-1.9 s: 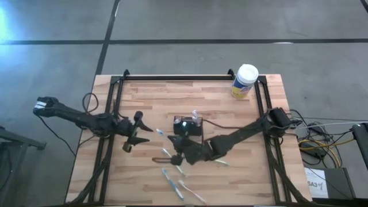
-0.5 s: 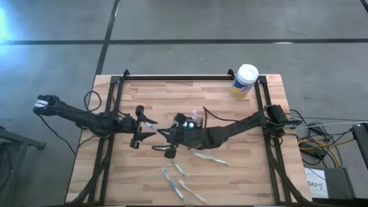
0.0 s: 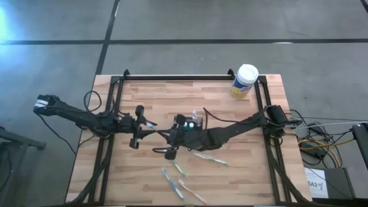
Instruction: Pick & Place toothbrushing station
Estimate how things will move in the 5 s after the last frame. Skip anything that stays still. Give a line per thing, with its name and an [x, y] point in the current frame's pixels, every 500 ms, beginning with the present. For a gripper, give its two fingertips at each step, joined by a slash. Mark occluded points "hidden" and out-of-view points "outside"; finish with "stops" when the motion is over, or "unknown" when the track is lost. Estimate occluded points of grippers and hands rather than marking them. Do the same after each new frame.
light blue toothbrush: [160, 131] [155, 127] [159, 119] [169, 117] [175, 120] stops
robot's left gripper: [156, 123]/[155, 130] [155, 126]/[155, 126] [158, 118]/[158, 118] [167, 113]/[167, 114] [175, 114]/[175, 115] [176, 113]/[176, 116] [172, 109]/[174, 121] [150, 121]/[148, 127] [145, 135]/[145, 135] [144, 138]/[143, 138] [144, 137]/[144, 138]
robot's right gripper: [158, 131]/[158, 131] [162, 134]/[162, 134] [176, 146]/[176, 146] [187, 155]/[187, 155] [187, 156]/[187, 156] [187, 156]/[187, 156] [188, 156]/[188, 156] [188, 155]/[188, 155] [186, 151]/[186, 151] [178, 155]/[178, 155] [178, 159]/[178, 159]

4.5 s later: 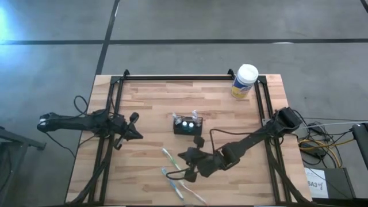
green and white toothbrush: hidden hidden hidden hidden hidden [212, 159] [208, 156] [200, 151] [194, 139] [204, 130] [202, 127]
robot's right gripper: [178, 155]/[178, 155] [178, 159]/[178, 159] [192, 154]/[192, 154] [202, 159]/[202, 159] [208, 162]/[209, 158] [207, 161]/[209, 155] [209, 160]/[211, 155] [204, 158]/[204, 157] [192, 139]/[192, 139] [202, 125]/[203, 125] [200, 121]/[200, 121]

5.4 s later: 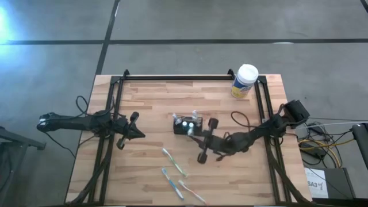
green and white toothbrush: [192, 137] [197, 129] [199, 127] [197, 124] stops
robot's right gripper: [188, 132]/[188, 132] [195, 128]/[195, 128] [195, 125]/[195, 124] [194, 122]/[195, 121] [193, 126]/[193, 125] [194, 128]/[195, 126] [196, 126]/[200, 121] [194, 140]/[195, 137] [186, 155]/[186, 155] [174, 162]/[174, 162] [172, 164]/[173, 159]

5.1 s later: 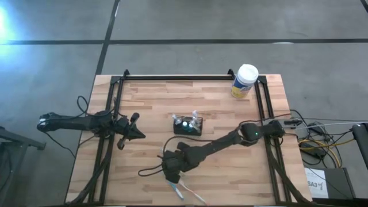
green and white toothbrush: [175, 163] hidden hidden [173, 148] [170, 138] [170, 126] [172, 119] [174, 116] [174, 116] [173, 117] [169, 123]
robot's left gripper: [146, 137]/[145, 138] [146, 137]/[146, 138] [146, 137]/[146, 137] [146, 135]/[146, 135] [149, 128]/[145, 138] [155, 117]/[153, 127] [165, 113]/[165, 124] [171, 108]/[173, 119] [173, 106]/[175, 115] [175, 113]/[175, 114] [164, 111]/[164, 112]
robot's right gripper: [171, 165]/[173, 159] [175, 163]/[177, 159] [176, 157]/[176, 157] [177, 147]/[177, 147] [168, 139]/[168, 139] [172, 123]/[172, 123] [175, 120]/[175, 120] [177, 118]/[177, 117] [177, 118]/[177, 118] [177, 118]/[177, 118] [177, 132]/[180, 129]

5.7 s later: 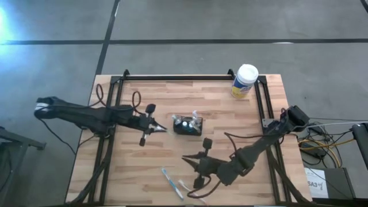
green and white toothbrush: [163, 131] [171, 126] [176, 123] stops
robot's left gripper: [166, 128]/[166, 129] [171, 124]/[171, 125] [176, 121]/[176, 122] [179, 121]/[179, 122] [179, 121]/[179, 123] [176, 116]/[176, 126] [158, 126]/[153, 138] [146, 126]/[143, 136] [145, 133]/[144, 133] [146, 134]/[145, 135] [147, 131]/[146, 132]
robot's right gripper: [183, 157]/[183, 156] [181, 160]/[181, 160] [195, 149]/[195, 148] [197, 146]/[197, 146] [197, 146]/[197, 146] [197, 146]/[197, 146] [196, 147]/[196, 147] [196, 148]/[196, 148] [193, 150]/[193, 150] [185, 161]/[185, 161] [168, 164]/[168, 164]

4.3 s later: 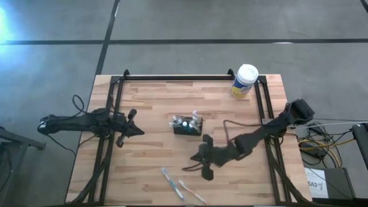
blue and white toothbrush: [173, 184] [173, 184] [173, 184] [173, 184] [173, 184] [173, 184] [172, 181] [167, 170] [170, 154] [173, 137] [170, 135]
robot's left gripper: [145, 133]/[145, 134] [147, 131]/[146, 132] [146, 131]/[146, 131] [147, 131]/[146, 131] [147, 128]/[147, 128] [147, 127]/[147, 127] [147, 126]/[147, 126] [147, 125]/[147, 126] [147, 128]/[144, 135] [154, 129]/[151, 137] [166, 123]/[165, 134]
robot's right gripper: [191, 158]/[191, 158] [172, 163]/[172, 163] [165, 169]/[165, 169] [166, 176]/[168, 172] [166, 178]/[169, 172] [167, 181]/[170, 175] [168, 177]/[169, 173] [161, 168]/[161, 168] [167, 154]/[167, 154] [170, 133]/[170, 133] [167, 132]/[167, 132]

